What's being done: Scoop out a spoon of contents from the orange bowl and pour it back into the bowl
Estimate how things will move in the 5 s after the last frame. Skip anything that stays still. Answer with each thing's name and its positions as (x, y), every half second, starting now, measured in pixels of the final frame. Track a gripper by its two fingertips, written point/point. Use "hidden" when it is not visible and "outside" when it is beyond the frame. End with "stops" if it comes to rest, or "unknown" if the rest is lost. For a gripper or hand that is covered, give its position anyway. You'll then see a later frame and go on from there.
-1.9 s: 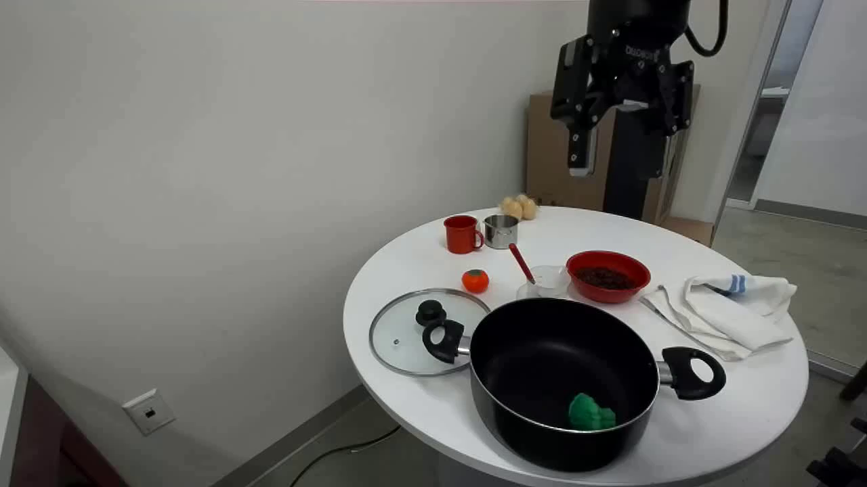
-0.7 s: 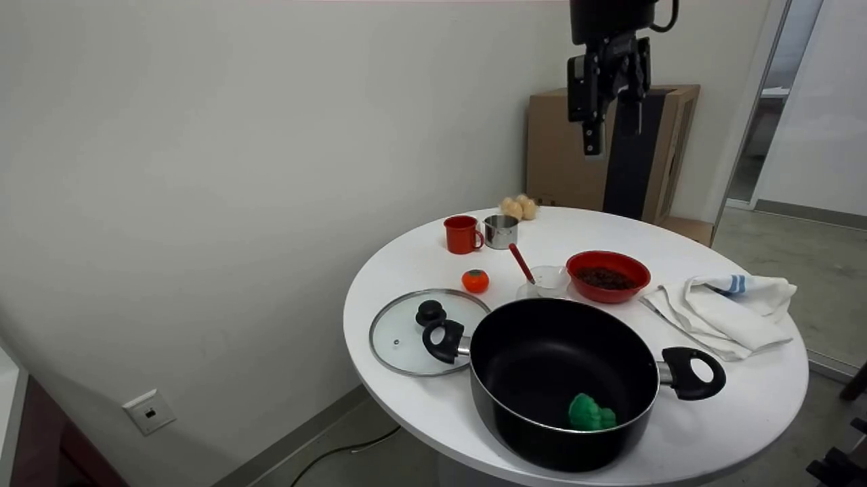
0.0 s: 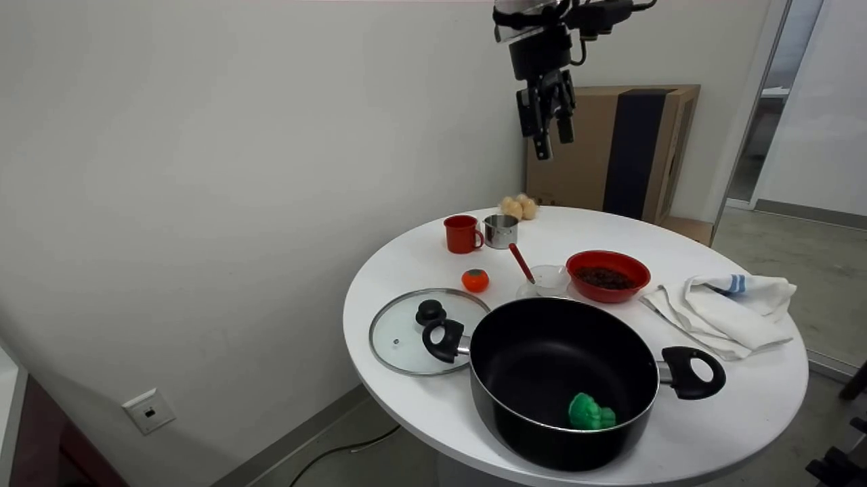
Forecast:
red-handled spoon: (528, 275) (528, 275) (528, 275) (528, 275) (528, 275) (528, 275) (528, 275) (529, 272) (532, 268) (546, 245) (558, 226)
gripper: (568, 143)/(548, 163) (553, 178)/(546, 200) (538, 214)/(542, 239) (534, 218)/(540, 243) (526, 226)/(532, 251) (525, 231)/(532, 257) (519, 236)/(524, 259) (518, 248)/(520, 256) (519, 238)/(520, 243) (532, 216)/(532, 221) (556, 177)/(554, 179)

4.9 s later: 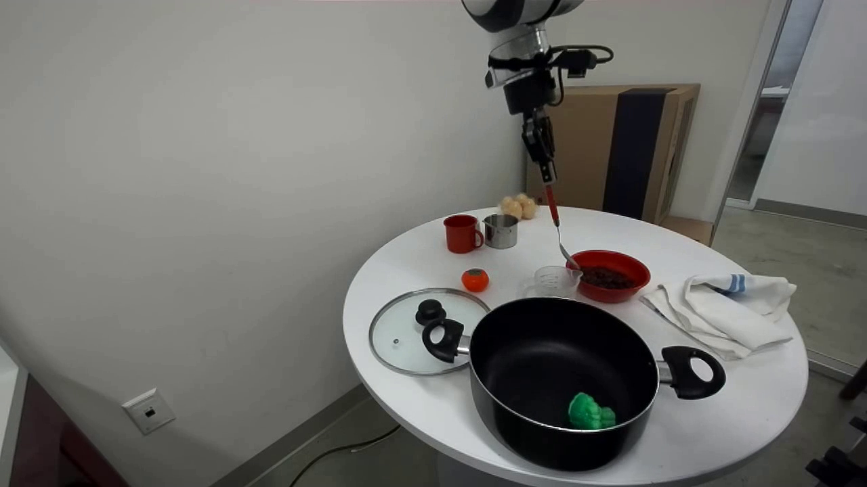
red-handled spoon: (558, 226) (560, 226) (561, 230) (564, 240) (572, 242) (582, 248) (599, 254) (616, 260) (630, 265) (634, 263) (639, 261)
red bowl of dark beans: (608, 276) (608, 276) (608, 276) (608, 276) (608, 276) (612, 276) (629, 278) (647, 280) (660, 281) stops
white towel with blue stripes: (725, 313) (725, 313) (725, 313) (725, 313) (725, 313) (727, 313) (741, 316) (755, 320) (765, 322) stops
metal fork: (673, 323) (673, 323) (673, 323) (673, 323) (673, 323) (676, 324) (691, 329) (706, 333) (717, 337) stops
gripper: (553, 182)/(552, 185) (568, 165)/(566, 167) (559, 190)/(556, 193) (561, 203)/(558, 206) (571, 207)/(568, 210) (578, 216)/(575, 220) (601, 229)/(599, 233) (616, 242)/(615, 247) (614, 243)/(612, 248) (612, 239)/(611, 244) (616, 233)/(615, 238)

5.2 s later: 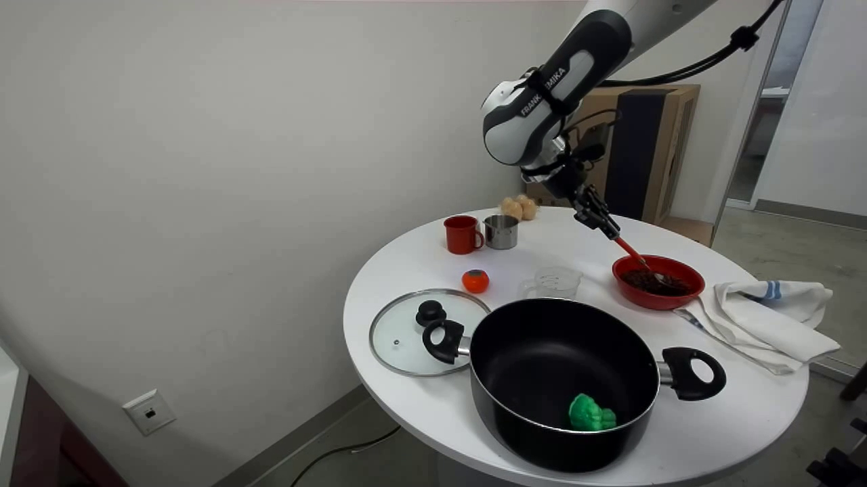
red-handled spoon: (641, 260) (644, 256) (654, 243) (656, 227) (653, 204) (657, 200) (658, 212) (643, 233) (626, 234) (610, 229) (601, 227)
gripper: (617, 231)/(617, 236) (617, 227)/(616, 232) (620, 215)/(620, 220) (618, 201)/(618, 206) (613, 176)/(613, 181) (619, 166)/(619, 171) (623, 183)/(622, 188) (610, 200)/(608, 204) (603, 200)/(600, 204) (597, 193)/(594, 196) (590, 188)/(587, 191)

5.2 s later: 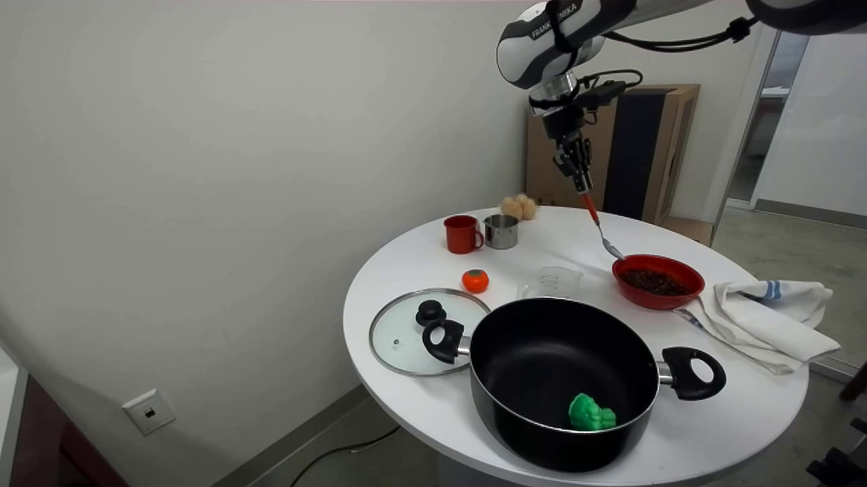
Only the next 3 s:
red-handled spoon: (600, 227) (608, 240) (622, 254) (627, 263) (628, 267) stops
gripper: (590, 190)/(586, 193) (595, 201)/(591, 204) (610, 218)/(606, 221) (613, 233)/(608, 237) (618, 239)/(611, 245) (625, 238)/(606, 254) (597, 199)/(571, 215)

